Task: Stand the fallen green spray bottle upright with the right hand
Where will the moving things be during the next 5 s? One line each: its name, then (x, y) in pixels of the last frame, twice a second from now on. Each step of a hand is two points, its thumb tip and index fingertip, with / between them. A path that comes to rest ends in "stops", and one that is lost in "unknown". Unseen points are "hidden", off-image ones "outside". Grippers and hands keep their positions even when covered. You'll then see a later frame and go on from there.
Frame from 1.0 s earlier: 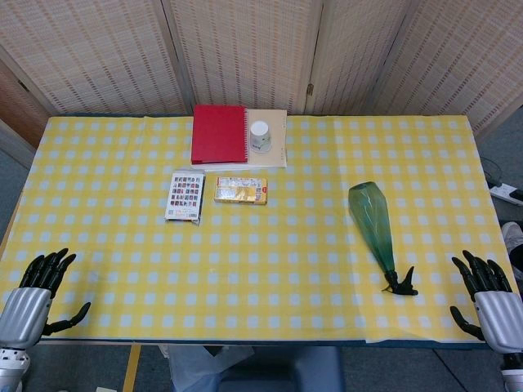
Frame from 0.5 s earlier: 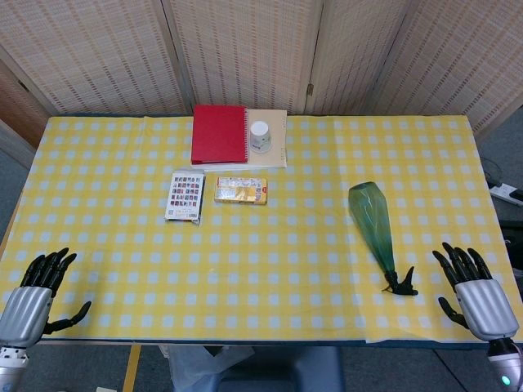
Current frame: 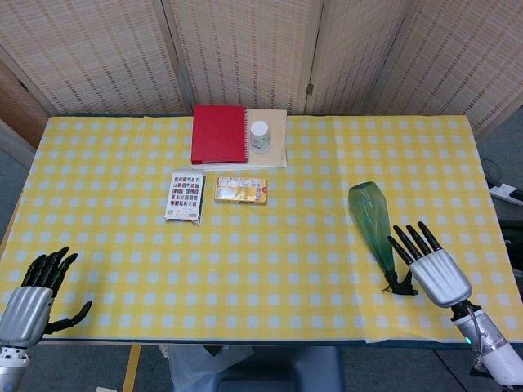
left robot hand: (91, 302)/(77, 254) (91, 303)/(77, 254) (91, 303)/(77, 255) (91, 303)/(77, 255) (90, 303)/(76, 255) (88, 303)/(73, 255) (85, 304)/(70, 255) (84, 303)/(68, 254) (83, 306)/(68, 256) stops
right robot hand: (409, 282)/(389, 237) (396, 284)/(381, 240) (390, 281)/(371, 246) (385, 281)/(363, 249) (366, 278)/(344, 246) (339, 265)/(319, 235) (324, 242)/(310, 215) (334, 228)/(325, 209) (361, 233)/(355, 210) (358, 231)/(351, 207) (354, 231)/(345, 207)

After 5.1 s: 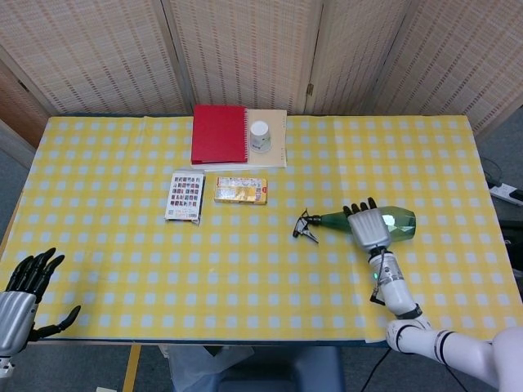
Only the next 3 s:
green spray bottle: (366, 224) (342, 199) (361, 208) (365, 221) (371, 233) (380, 237) (380, 237)
left robot hand: (80, 306)/(64, 256) (86, 307)/(72, 256) stops
right robot hand: (353, 231)/(344, 207) (341, 216)/(342, 182) (354, 214)/(367, 186) (361, 230)/(372, 202) (365, 247)/(375, 211) (381, 260)/(391, 218) (414, 276)/(425, 231)

